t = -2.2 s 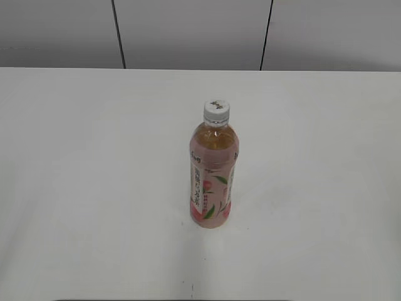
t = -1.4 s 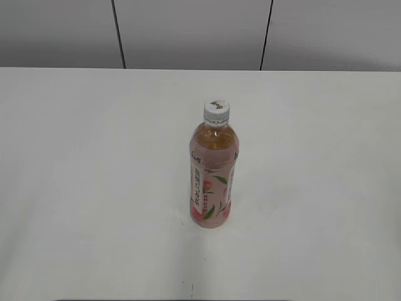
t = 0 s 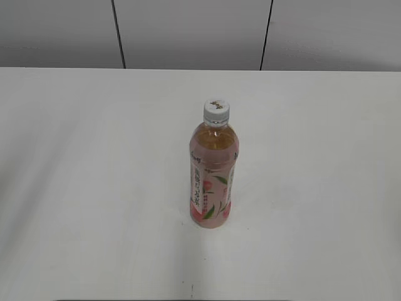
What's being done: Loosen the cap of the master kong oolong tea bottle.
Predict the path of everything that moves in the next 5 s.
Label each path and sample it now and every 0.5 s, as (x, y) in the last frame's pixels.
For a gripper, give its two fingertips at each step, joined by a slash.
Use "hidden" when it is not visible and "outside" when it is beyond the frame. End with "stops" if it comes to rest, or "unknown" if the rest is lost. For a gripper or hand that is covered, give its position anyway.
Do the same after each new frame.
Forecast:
white bottle cap: (217, 110) (217, 110) (217, 110) (217, 110) (217, 110) (217, 110) (217, 110) (217, 110) (215, 107) (211, 103) (213, 103)
robot's left gripper: outside outside (24, 91)/(51, 97) (120, 129)/(140, 149) (148, 179)/(164, 203) (169, 168)/(183, 193) (195, 161)/(211, 189) (208, 155)/(225, 181) (215, 146)/(232, 172) (218, 150)/(230, 167) (218, 150)/(230, 167)

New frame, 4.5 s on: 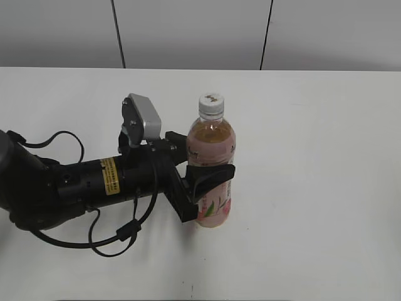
pink-labelled oolong tea bottle: (211, 167) (212, 167) (227, 162) (257, 175) (279, 188) (276, 195) stops
white bottle cap: (211, 103) (212, 103) (232, 98) (267, 115) (293, 130) (291, 138) stops
robot's left gripper: (218, 150)/(230, 167) (218, 150)/(230, 167) (237, 143)/(249, 163) (287, 152)/(300, 178) (287, 169)/(299, 195) (285, 178)/(296, 204) stops
robot's right gripper: outside outside outside outside outside outside outside outside (302, 101)/(336, 94) (275, 115)/(309, 107) (271, 135)/(302, 128)

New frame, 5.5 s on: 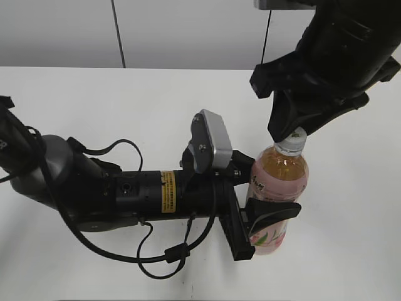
robot's right gripper: (276, 135)/(296, 130) (280, 141)/(288, 126) (287, 143)/(280, 124) (282, 152)/(277, 119) (265, 97)/(308, 88) (270, 137)/(314, 129) (275, 138)/(304, 133) (278, 140)/(297, 134) (291, 147)/(283, 127) (295, 151)/(282, 123) (263, 133)/(286, 107)

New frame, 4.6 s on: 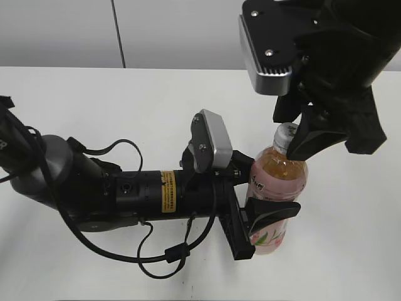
robot's right gripper: (294, 153)/(280, 123) (260, 124)/(292, 104) (262, 115)/(309, 113) (266, 134)/(311, 132) (276, 136)/(298, 134) (281, 145)/(286, 128) (290, 146)/(278, 126) (289, 154)/(275, 121) (254, 123)/(292, 115) (264, 116)/(308, 115) (266, 126)/(307, 124)

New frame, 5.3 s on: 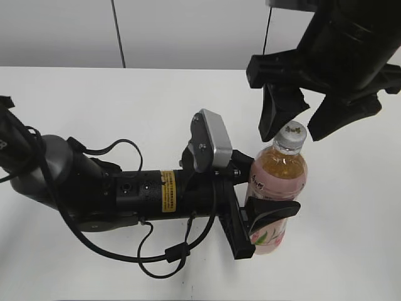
white bottle cap: (290, 134) (290, 135) (290, 132) (300, 118) (348, 89) (390, 197) (362, 233) (353, 236) stops
robot's left gripper: (284, 177)/(296, 202) (284, 177)/(296, 202) (284, 176)/(296, 201) (283, 175)/(295, 200) (283, 174)/(295, 198) (282, 171)/(294, 195) (282, 171)/(294, 195) (282, 171)/(294, 195) (281, 171)/(295, 196) (283, 163)/(299, 193) (284, 154)/(303, 189)
robot's right gripper: (266, 135)/(307, 134) (277, 137)/(298, 135) (287, 145)/(289, 127) (286, 118)/(281, 98) (335, 91)/(347, 77) (379, 202)/(397, 198) (347, 237)/(368, 235) (341, 234)/(370, 231) (344, 224)/(373, 221) (346, 228)/(375, 225) (347, 231)/(377, 228)

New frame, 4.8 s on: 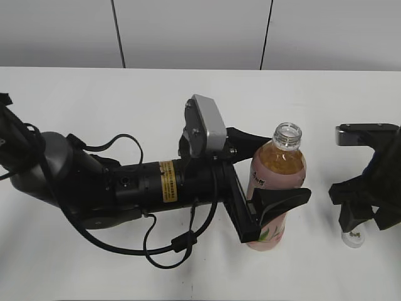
robot's left gripper: (284, 154)/(303, 189) (271, 158)/(289, 191) (250, 175)/(262, 210) (227, 149)/(233, 184) (198, 149)/(200, 167) (126, 119)/(137, 125) (81, 104)/(96, 106) outside/(11, 87) outside stops
robot's right gripper: (346, 229)/(376, 226) (348, 229)/(378, 226) (348, 227)/(378, 224) (351, 220)/(381, 216) (351, 218)/(381, 215) (350, 218)/(380, 215) (356, 223)/(387, 219) outside outside outside outside

